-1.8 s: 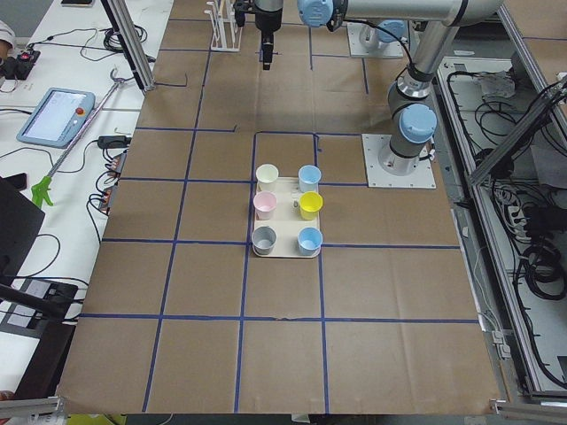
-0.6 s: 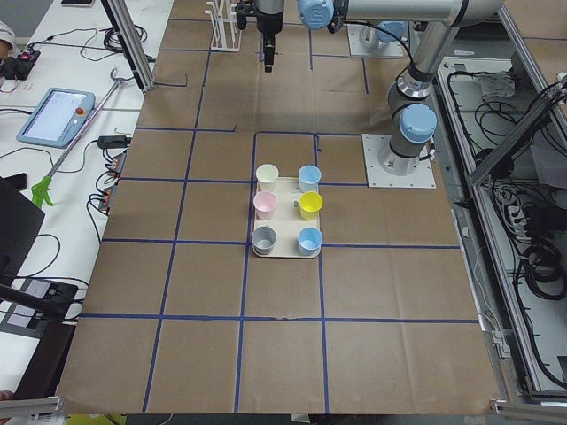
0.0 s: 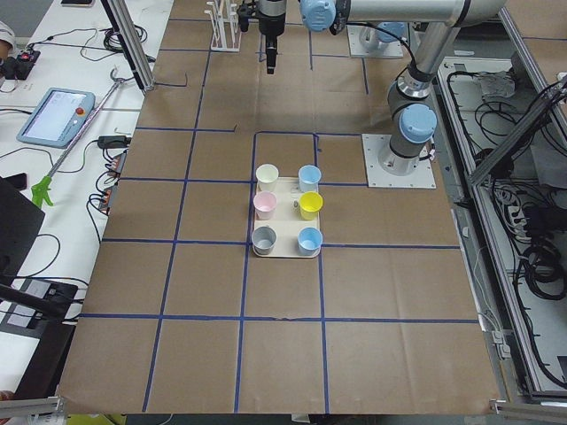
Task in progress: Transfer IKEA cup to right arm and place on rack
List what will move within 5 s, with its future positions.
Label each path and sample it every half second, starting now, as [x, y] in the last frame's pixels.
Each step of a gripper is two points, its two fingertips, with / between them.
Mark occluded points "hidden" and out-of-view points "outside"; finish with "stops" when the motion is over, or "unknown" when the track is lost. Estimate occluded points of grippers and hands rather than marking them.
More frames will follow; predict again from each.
cream cup: [267, 177] [267, 177] [267, 177] [267, 177] [267, 177] [267, 177] [267, 177] [266, 177] [263, 174] [254, 155] [238, 138]
robot's left gripper: [270, 74]/[270, 56] [274, 82]/[274, 64] [273, 115]/[273, 95] [271, 140]/[272, 120] [270, 162]/[270, 142] [270, 175]/[270, 155] [269, 176]/[270, 158] [269, 173]/[269, 168] [265, 166]/[266, 165] [255, 144]/[255, 144] [244, 128]/[244, 127]
robot's right gripper: outside outside outside [275, 1]/outside [275, 1]/outside [274, 2]/outside [274, 2]/outside [269, 4]/outside [257, 10]/[263, 4] [249, 16]/[259, 19] [251, 15]/[263, 26]

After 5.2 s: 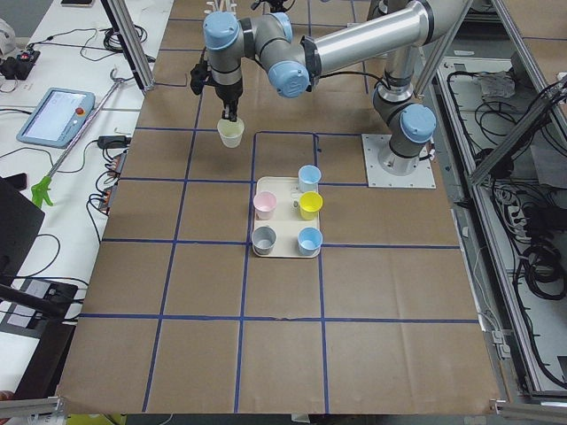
cream cup: [230, 132] [215, 96] [199, 61] [208, 46] [225, 40] [228, 38] [231, 37] stops
robot's left gripper: [233, 120]/[234, 120] [207, 81]/[207, 80] [205, 51]/[205, 50] [222, 41]/[222, 41] [237, 39]/[237, 39] [244, 34]/[245, 34] stops
robot's right gripper: [253, 11]/[264, 26] [254, 11]/[265, 27] [254, 20]/[265, 34] [250, 22]/[262, 37] [241, 24]/[253, 41] [232, 21]/[244, 39] [231, 22]/[242, 40] [228, 25]/[240, 44] [228, 29]/[239, 46] stops

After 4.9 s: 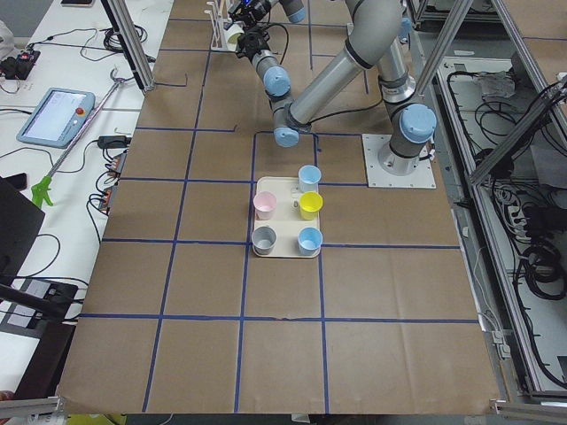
cream cup: [234, 35] [233, 34] [230, 29] [221, 14] hidden hidden [199, 1] [202, 4] [206, 11] [210, 19] [210, 19]
robot's left gripper: [243, 33]/[246, 31] [234, 41]/[252, 29] [224, 57]/[244, 42] [204, 63]/[222, 45] [176, 68]/[187, 46] [197, 81]/[200, 59] [239, 78]/[238, 58] [253, 73]/[255, 55] [258, 80]/[260, 62] [277, 116]/[278, 96] [303, 143]/[303, 121]
robot's right gripper: [227, 31]/[236, 45] [227, 31]/[235, 44] [222, 25]/[230, 38] [214, 9]/[219, 18] outside outside outside [198, 4]/outside [201, 9]/[200, 2] stops

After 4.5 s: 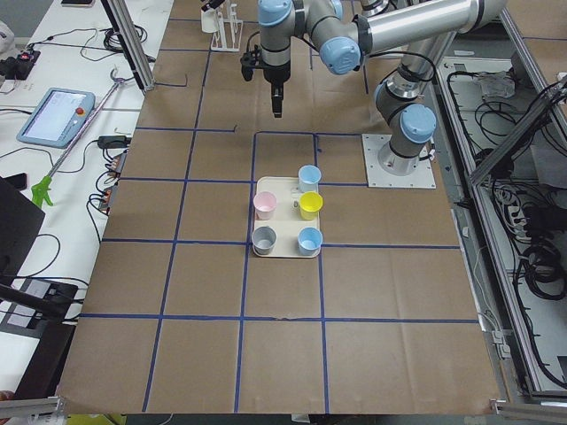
light blue cup: [309, 178] [309, 178] [309, 178] [309, 178] [309, 178] [309, 178] [309, 178] [299, 167] [285, 152] [249, 135] [230, 102]
robot's left gripper: [278, 117]/[279, 97] [304, 144]/[303, 122] [313, 154]/[312, 132] [312, 166]/[311, 145] [312, 177]/[311, 157] [312, 177]/[312, 163] [310, 170]/[310, 169] [306, 164]/[306, 164] [286, 142]/[286, 142] [250, 124]/[250, 123] [218, 85]/[219, 84]
robot's right gripper: [203, 10]/[201, 2] [204, 12]/[202, 3] [204, 5]/outside [205, 3]/outside [205, 3]/[208, 6] [212, 7]/[220, 21] [219, 10]/[228, 28] [219, 13]/[228, 31] [219, 13]/[228, 31] [220, 15]/[230, 33] [221, 16]/[231, 35]

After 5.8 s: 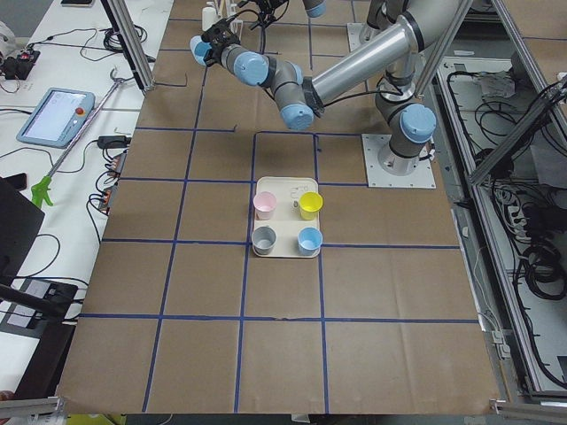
light blue cup: [201, 50] [216, 46] [230, 43] [234, 40] stops
robot's left gripper: [214, 46]/[214, 46] [230, 42]/[231, 42] [243, 43]/[244, 42] [246, 36]/[247, 36] stops
robot's right gripper: [240, 9]/[250, 29] [241, 11]/[251, 31] [238, 13]/[249, 32] [232, 16]/[243, 36] [231, 17]/[242, 37] [229, 23]/[240, 42] [228, 25]/[240, 44] [230, 30]/[241, 49] [229, 30]/[241, 48] [227, 27]/[238, 46] [227, 30]/[236, 45]

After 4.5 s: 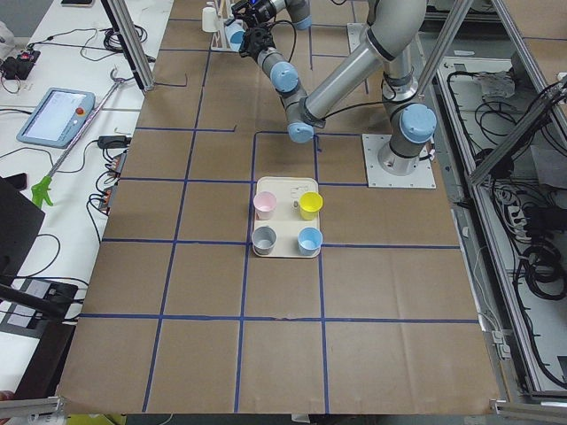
light blue cup: [236, 37] [236, 37] [236, 36] [236, 35] [232, 29] [222, 10] hidden hidden hidden hidden hidden
robot's left gripper: [247, 35]/[247, 34] [247, 35]/[247, 34] [244, 35]/[248, 33] [238, 37]/[252, 28] [230, 48]/[250, 33] [221, 57]/[241, 41] [200, 78]/[212, 57] [214, 91]/[218, 71] [252, 82]/[254, 63] [265, 77]/[266, 60] [263, 75]/[265, 58]
robot's right gripper: [227, 27]/[238, 46] [227, 30]/[235, 45] [227, 31]/[236, 45] [228, 31]/[236, 45] [223, 23]/[231, 37] [212, 3]/[217, 14] outside outside outside outside outside

